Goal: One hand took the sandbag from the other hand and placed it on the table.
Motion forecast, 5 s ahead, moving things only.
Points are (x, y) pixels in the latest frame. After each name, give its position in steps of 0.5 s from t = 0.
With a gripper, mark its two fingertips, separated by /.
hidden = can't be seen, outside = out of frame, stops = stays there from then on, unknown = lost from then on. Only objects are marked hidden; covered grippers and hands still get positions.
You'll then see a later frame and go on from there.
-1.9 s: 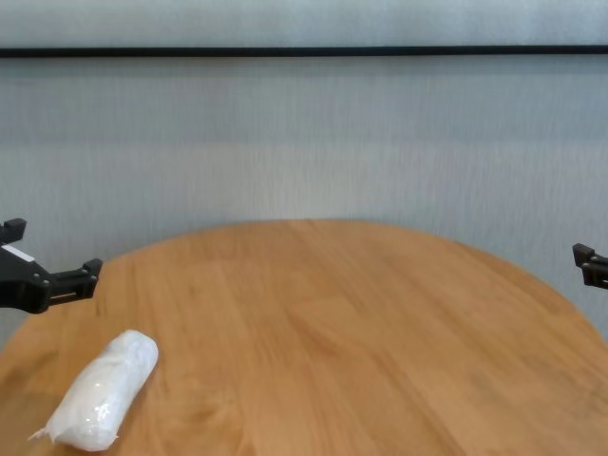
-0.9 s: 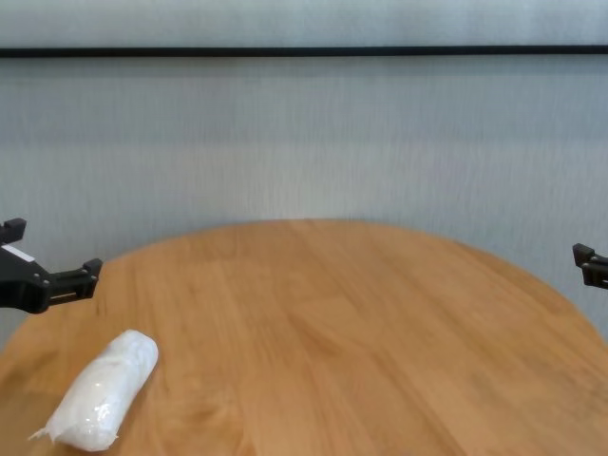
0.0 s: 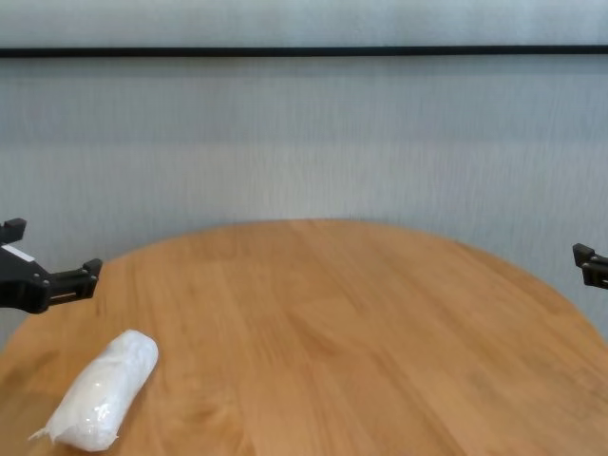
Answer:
robot's left gripper: (22, 211)/(93, 249) (22, 211)/(93, 249) (22, 211)/(93, 249) (22, 211)/(93, 249) (29, 215)/(99, 252) (48, 228)/(116, 262) (55, 253)/(123, 281) (66, 289)/(136, 315) (66, 321)/(137, 346) (59, 345)/(130, 369) (49, 359)/(120, 384)

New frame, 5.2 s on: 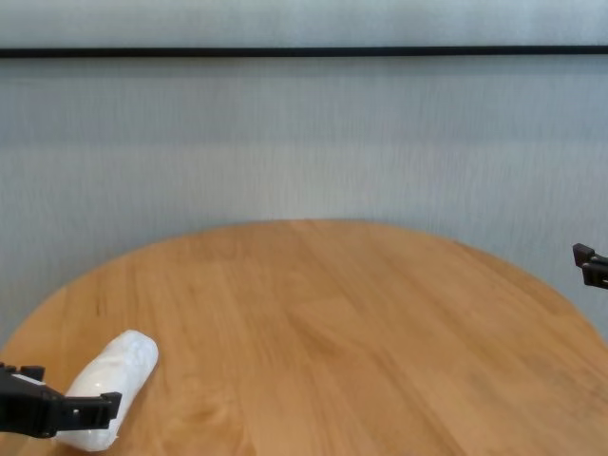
robot's left gripper: (45, 361)/(116, 386) (43, 364)/(114, 388) (50, 366)/(120, 390) (59, 374)/(127, 397) (62, 379)/(130, 402) (62, 382)/(130, 405) (63, 388)/(130, 413) (63, 392)/(130, 419) (63, 392)/(129, 418) (65, 391)/(128, 416) (71, 393)/(122, 412)

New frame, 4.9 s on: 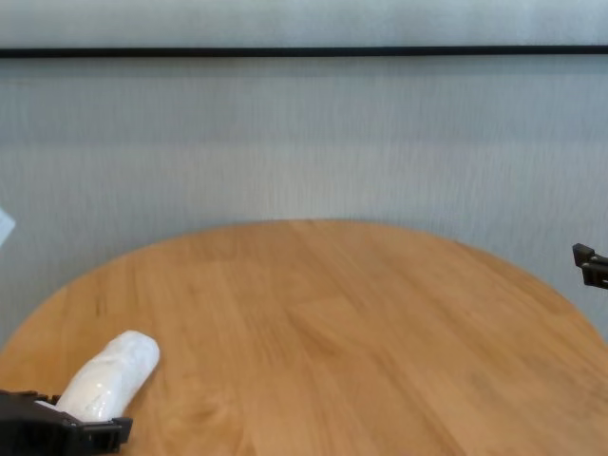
white plastic-wrapped sandbag: (104, 390) (114, 385) (114, 385) (114, 385) (114, 385) (115, 385) (125, 375) (146, 328) (173, 272) (200, 210) (236, 189)
robot's left gripper: (70, 393)/(124, 413) (76, 394)/(118, 410) (77, 395)/(116, 410) (78, 395)/(116, 409) (78, 395)/(116, 409) (79, 395)/(117, 410) (85, 381)/(122, 397) (107, 335)/(140, 355) (141, 272)/(170, 296) (167, 210)/(192, 235) (201, 174)/(219, 202)

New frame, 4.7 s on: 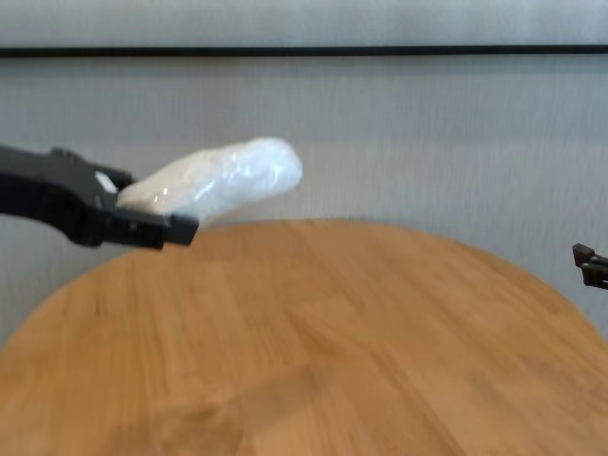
white plastic-wrapped sandbag: (211, 185) (253, 191) (295, 198) (301, 215) (294, 220) stops
robot's left gripper: (180, 190)/(202, 215) (217, 176)/(233, 205) (251, 197)/(265, 228) (260, 212)/(272, 245) (257, 218)/(267, 251) stops
robot's right gripper: (571, 253)/outside (571, 253)/outside (571, 253)/outside (571, 253)/outside (571, 253)/outside (570, 239)/outside (570, 199)/outside (578, 202)/outside (566, 255)/(603, 138) (538, 300)/(571, 179) (499, 312)/(532, 190)

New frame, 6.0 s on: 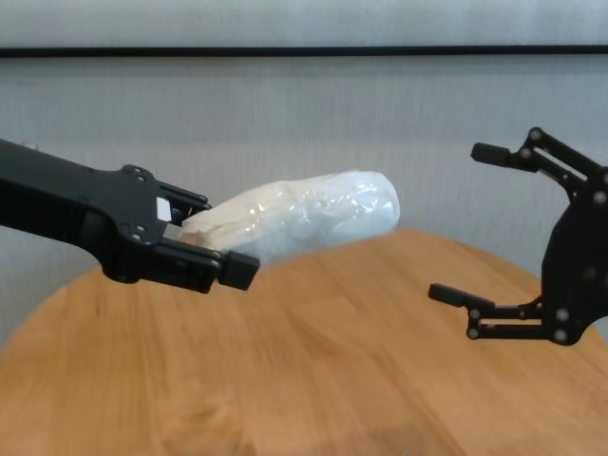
robot's right gripper: (429, 290)/(466, 165) (406, 288)/(440, 164) (385, 282)/(411, 162) (364, 276)/(385, 160) (348, 269)/(367, 156) (339, 260)/(357, 149) (334, 261)/(350, 150) (329, 259)/(345, 148) stops

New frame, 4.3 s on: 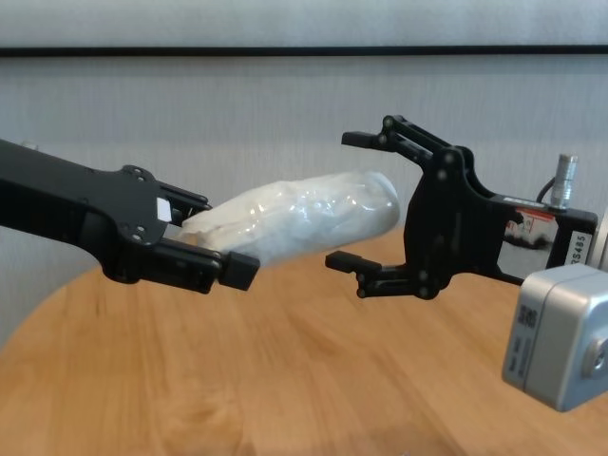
robot's right gripper: (327, 259)/(342, 149) (327, 258)/(343, 148) (327, 258)/(344, 147) (328, 258)/(344, 148) (328, 258)/(343, 148) (327, 254)/(342, 152) (328, 239)/(338, 168) (332, 225)/(338, 183) stops

